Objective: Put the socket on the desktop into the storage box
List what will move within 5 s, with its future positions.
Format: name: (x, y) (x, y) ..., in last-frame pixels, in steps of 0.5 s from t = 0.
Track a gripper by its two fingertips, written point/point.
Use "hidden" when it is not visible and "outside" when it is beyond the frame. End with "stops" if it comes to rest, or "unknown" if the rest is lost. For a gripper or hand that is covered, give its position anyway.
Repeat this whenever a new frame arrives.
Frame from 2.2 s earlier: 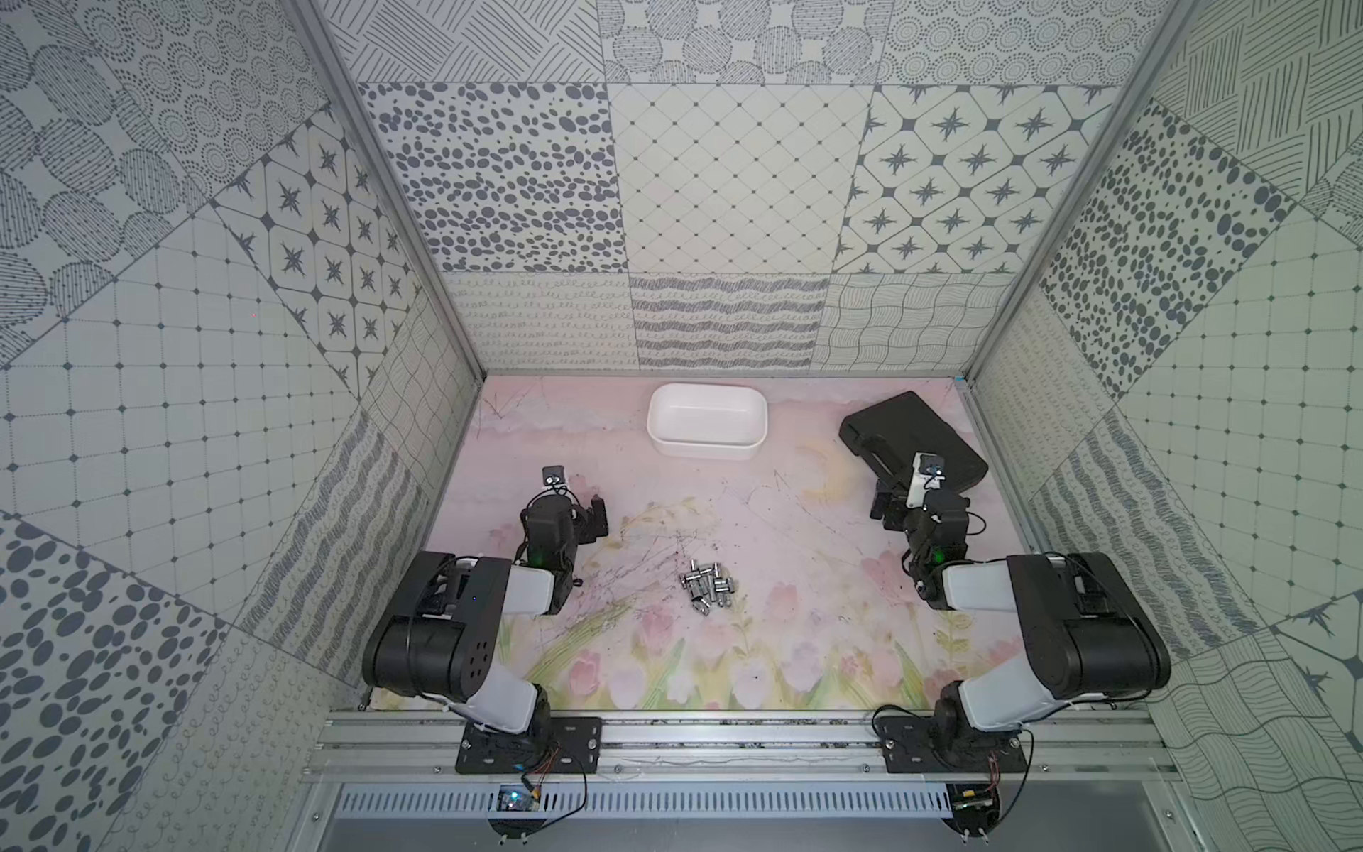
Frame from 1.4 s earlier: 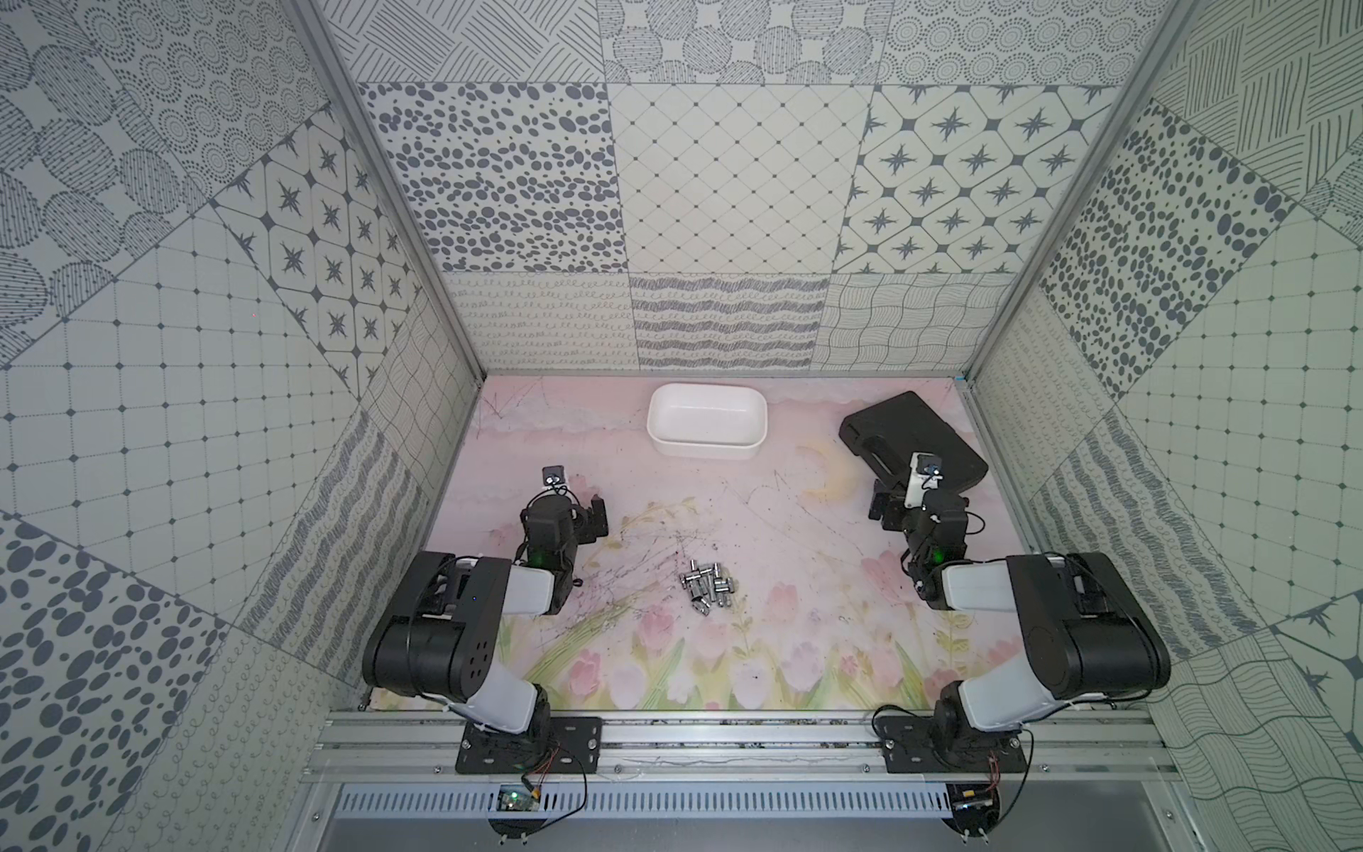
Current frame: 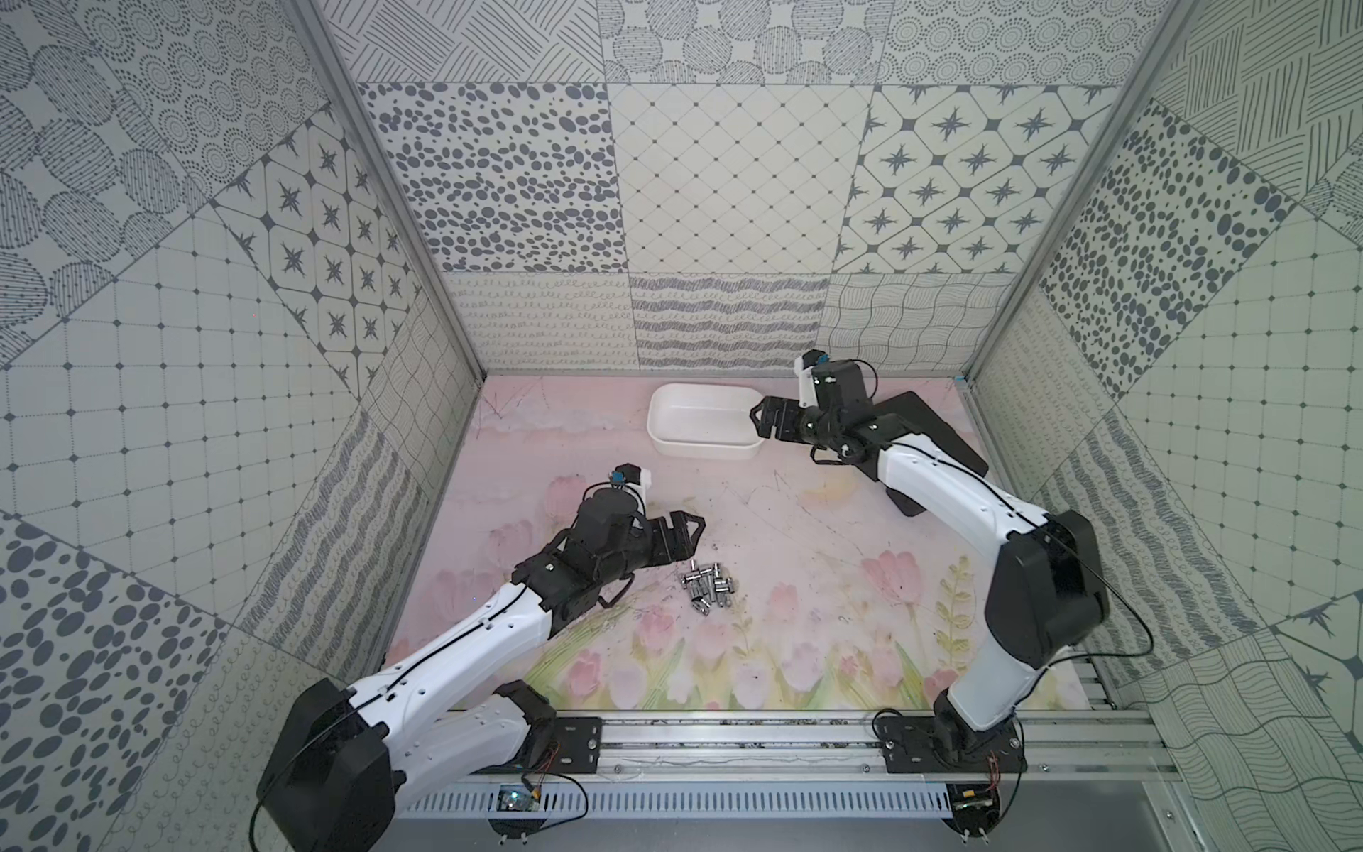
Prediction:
white storage box: (707, 420) (707, 420) (708, 422) (708, 425) (709, 428) (713, 450) (717, 478) (720, 494) stops
left gripper: (703, 518)/(694, 547) (699, 539)/(691, 570) (693, 541)/(685, 574) (687, 539)/(680, 573) (681, 537)/(674, 571) (679, 537)/(673, 571) (678, 537)/(673, 571) (677, 541)/(672, 575) (675, 552)/(670, 585) (673, 562)/(667, 594) (675, 566)/(669, 598)
right gripper: (752, 411)/(758, 435) (743, 418)/(762, 427) (746, 422)/(763, 428) (751, 426)/(764, 430) (757, 430)/(764, 432) (764, 452)/(770, 454) (771, 480)/(777, 482) (766, 509)/(774, 514) (744, 541)/(756, 555) (722, 573)/(738, 595) (716, 579)/(733, 599)

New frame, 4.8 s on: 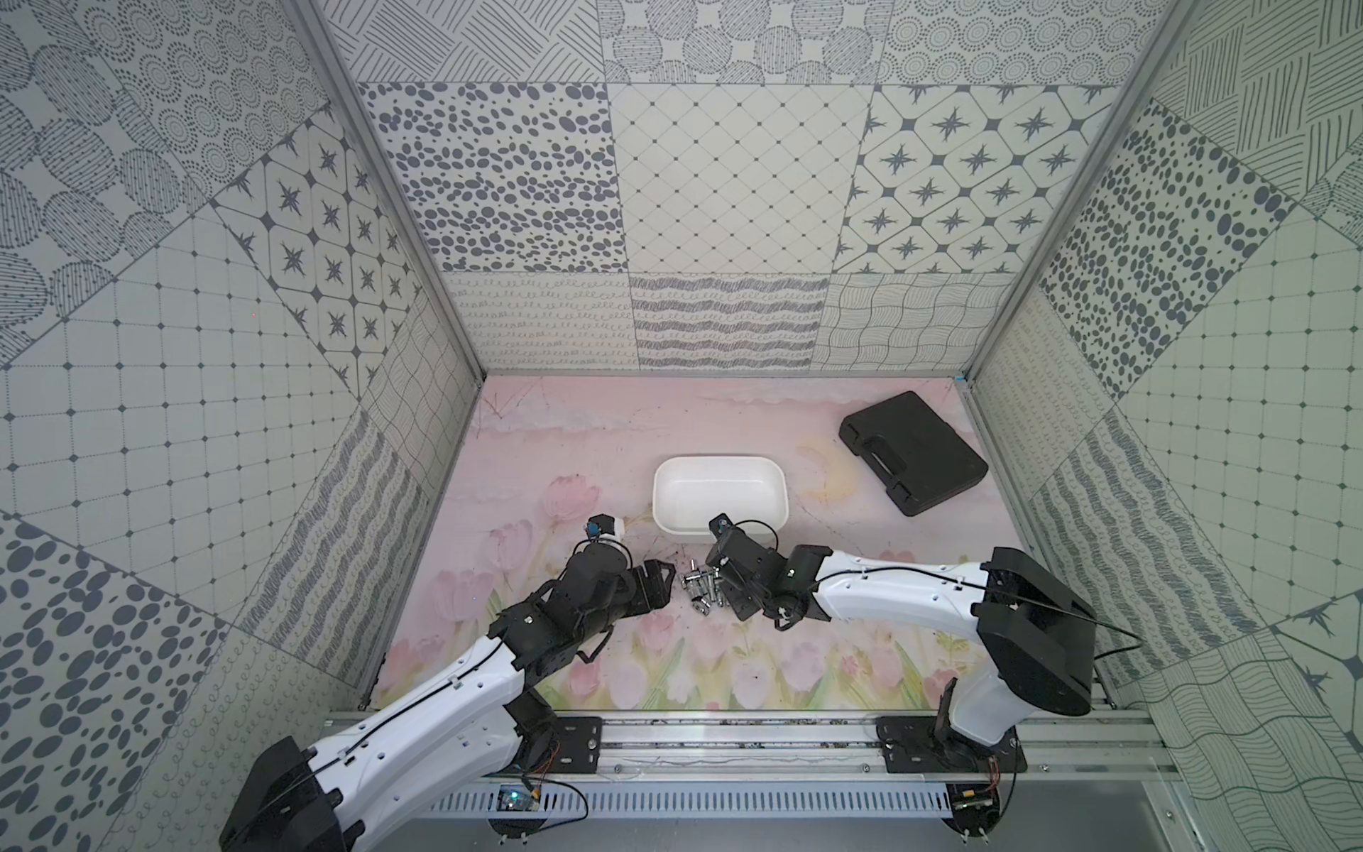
right gripper: (713, 579)/(733, 601) (719, 580)/(733, 597) (723, 582)/(733, 594) (723, 584)/(732, 592) (721, 573)/(729, 581) (719, 546)/(727, 554) (719, 511)/(728, 519) (728, 509)/(739, 518) (720, 513)/(735, 532) (694, 584)/(711, 609) (695, 584)/(713, 609)

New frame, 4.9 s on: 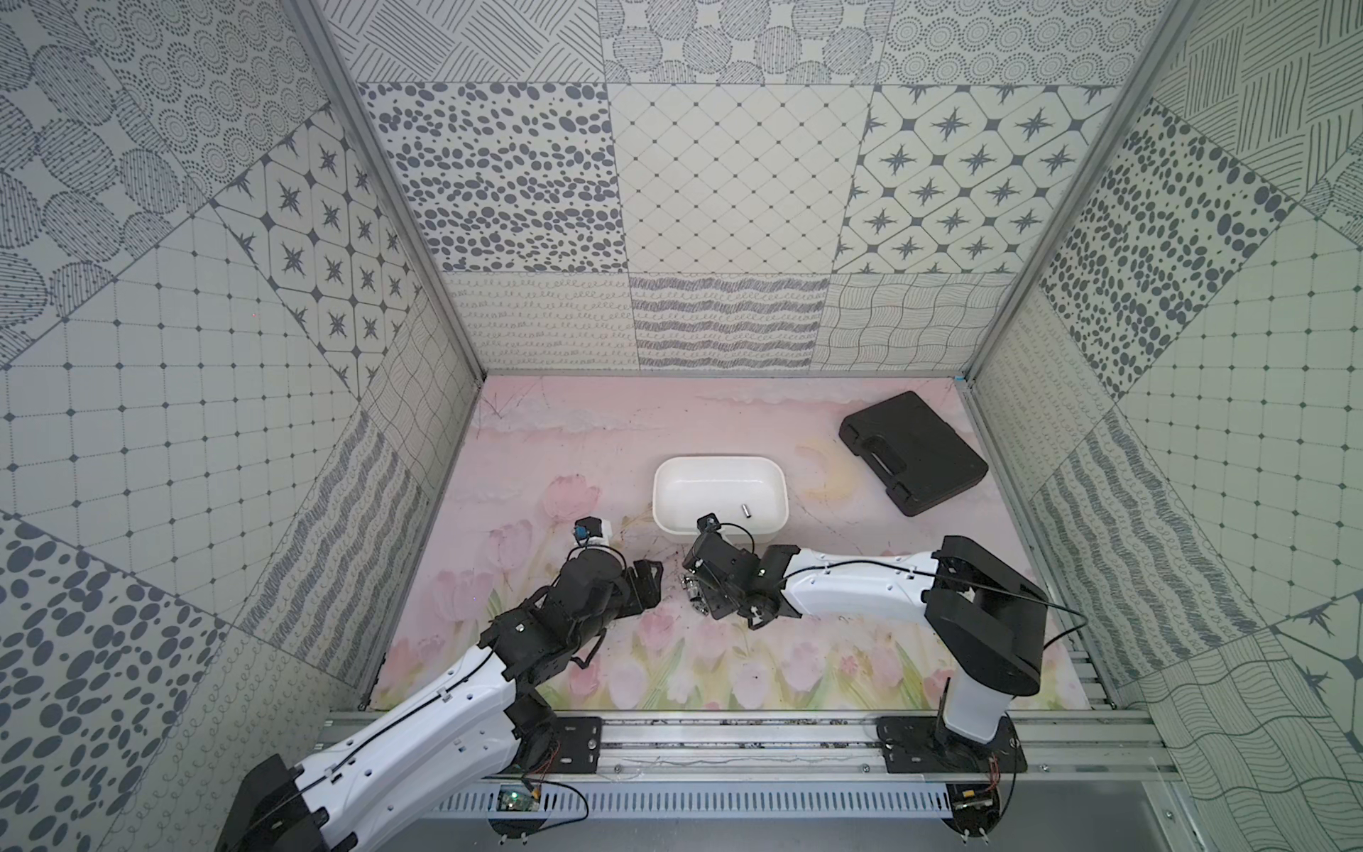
thick metal socket: (701, 607) (694, 613) (687, 625) (677, 637) hidden hidden hidden hidden hidden hidden hidden
left gripper: (662, 562)/(658, 596) (662, 562)/(658, 596) (662, 566)/(660, 598) (653, 583)/(656, 611) (654, 605)/(651, 632) (660, 628)/(648, 656) (667, 651)/(644, 680) (668, 659)/(644, 686) (666, 661)/(644, 683) (665, 662)/(645, 680) (663, 654)/(647, 669)
right gripper: (694, 584)/(713, 609) (699, 586)/(713, 609) (704, 590)/(717, 607) (708, 588)/(721, 606) (714, 570)/(726, 586) (721, 543)/(733, 556) (728, 516)/(739, 527) (742, 519)/(754, 535) (760, 537)/(773, 561) (777, 556)/(792, 587) (776, 555)/(793, 590)

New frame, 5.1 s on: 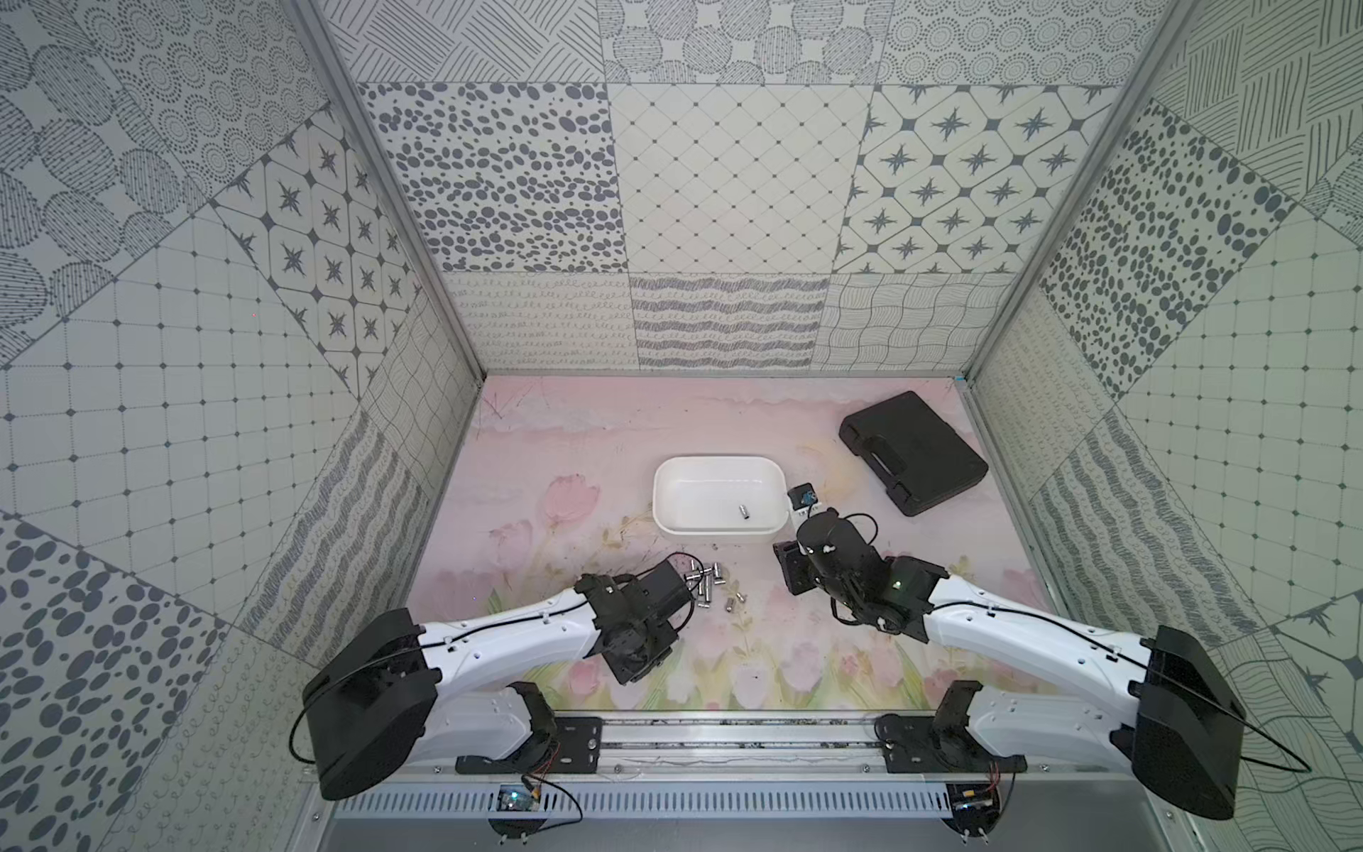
left gripper: (662, 652)/(647, 667) (711, 571)/(706, 584) (729, 530)/(723, 537) (741, 505)/(729, 507) (747, 507)/(723, 507) (705, 525)/(698, 553) (675, 567)/(667, 601) stops
right gripper: (775, 554)/(792, 590) (781, 548)/(800, 590) (797, 543)/(812, 589) (804, 542)/(818, 589) (784, 554)/(803, 596) (748, 591)/(769, 624) (736, 599)/(757, 630) (733, 599)/(750, 622) (733, 601)/(744, 614) (735, 597)/(746, 610) (741, 556)/(751, 569)

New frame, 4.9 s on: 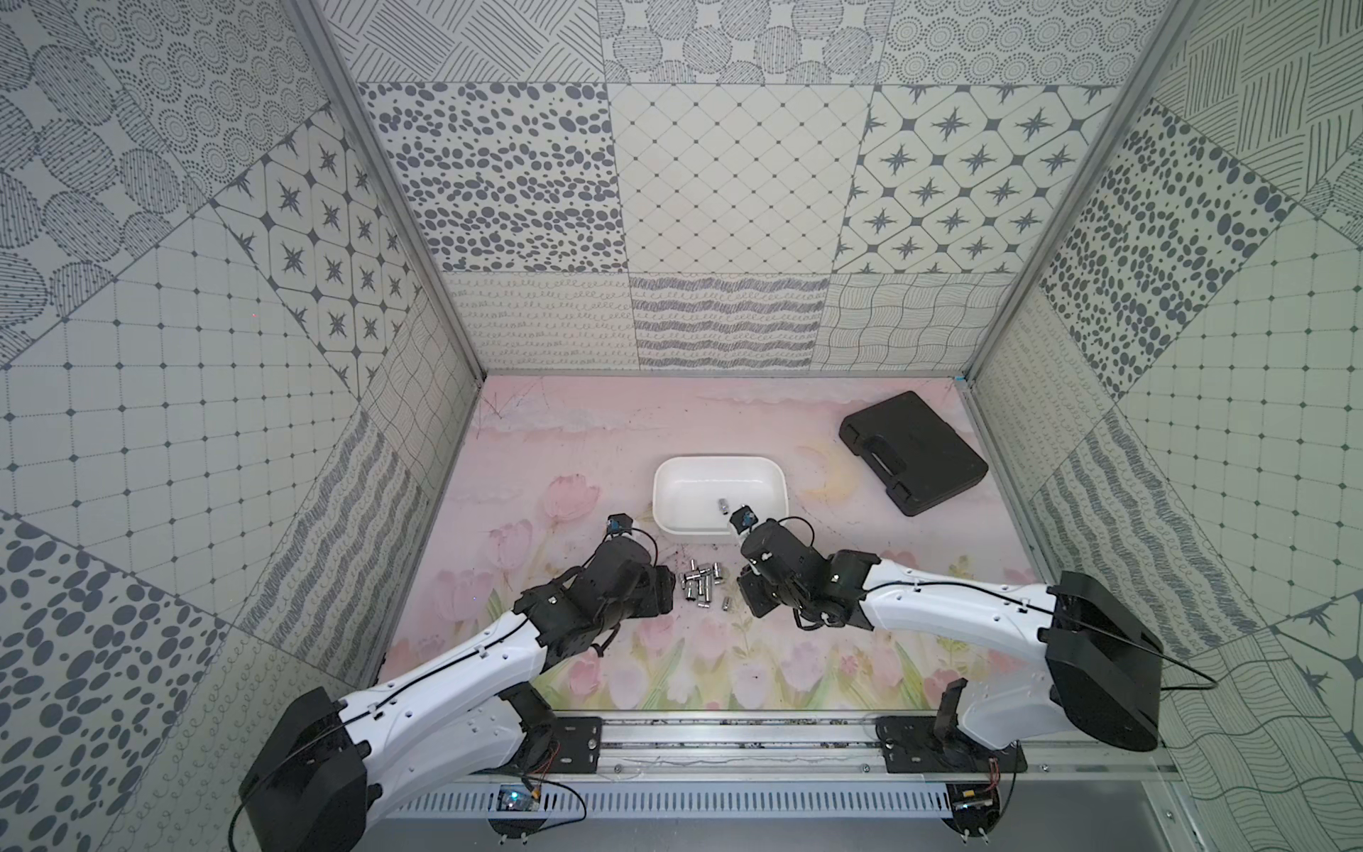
right gripper: (743, 586)/(754, 601) (736, 498)/(745, 508) (732, 504)/(741, 515) (728, 516)/(742, 535) (725, 584)/(750, 610) (722, 609)/(748, 635) (722, 605)/(738, 621) (723, 603)/(735, 614) (730, 590)/(741, 603) (707, 509)/(716, 520) (718, 515)/(728, 526)

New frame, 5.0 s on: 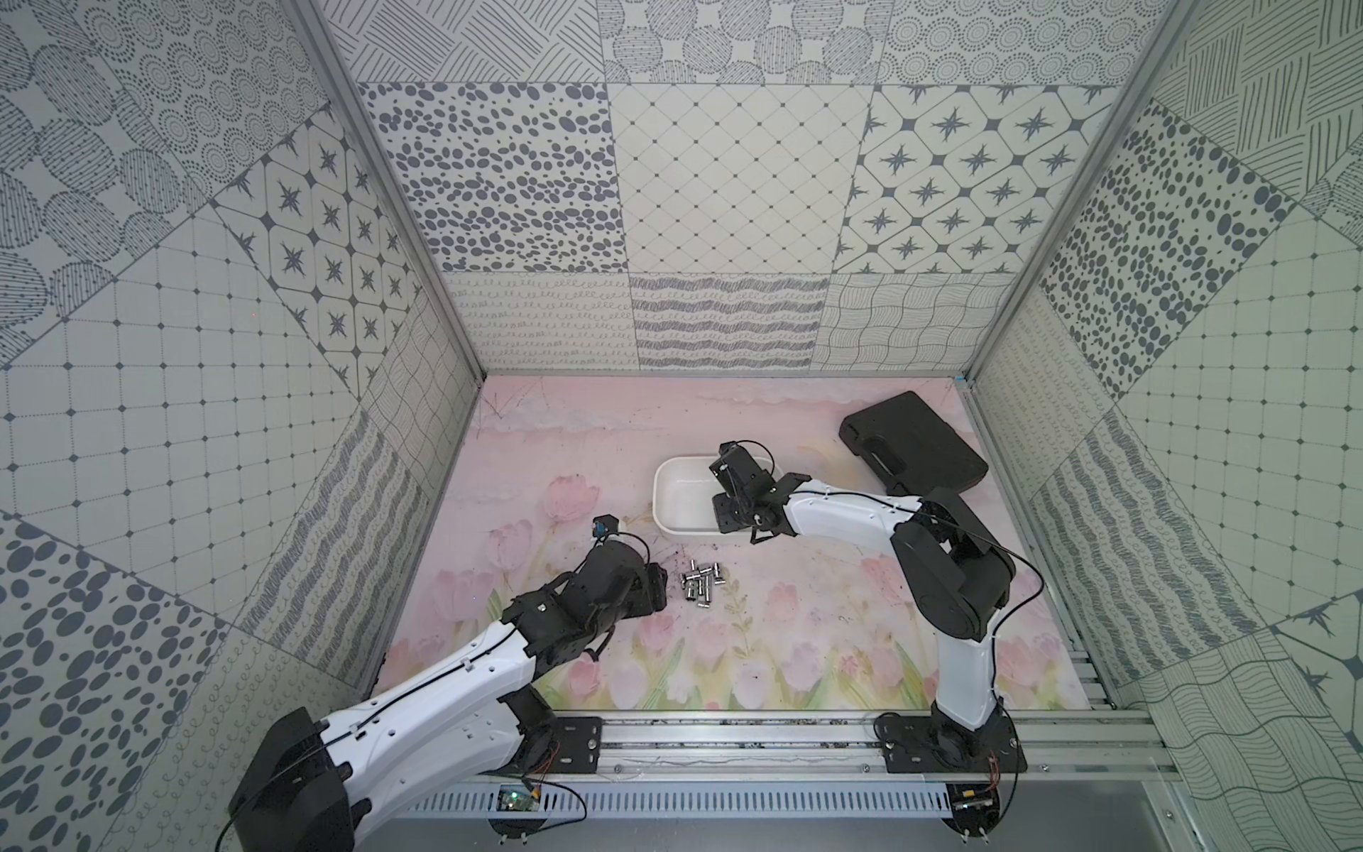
small metal socket: (696, 599) (696, 599) (696, 599) (696, 599) hidden hidden hidden hidden hidden (671, 501) (673, 501)
right gripper: (718, 515)/(728, 526) (725, 522)/(742, 552) (713, 592)/(728, 620) (703, 592)/(716, 616) (699, 592)/(709, 609) (701, 594)/(709, 607) (710, 594)/(718, 609) (716, 567)/(725, 581) (718, 518)/(726, 530) (723, 504)/(733, 523) (717, 561)/(731, 587)

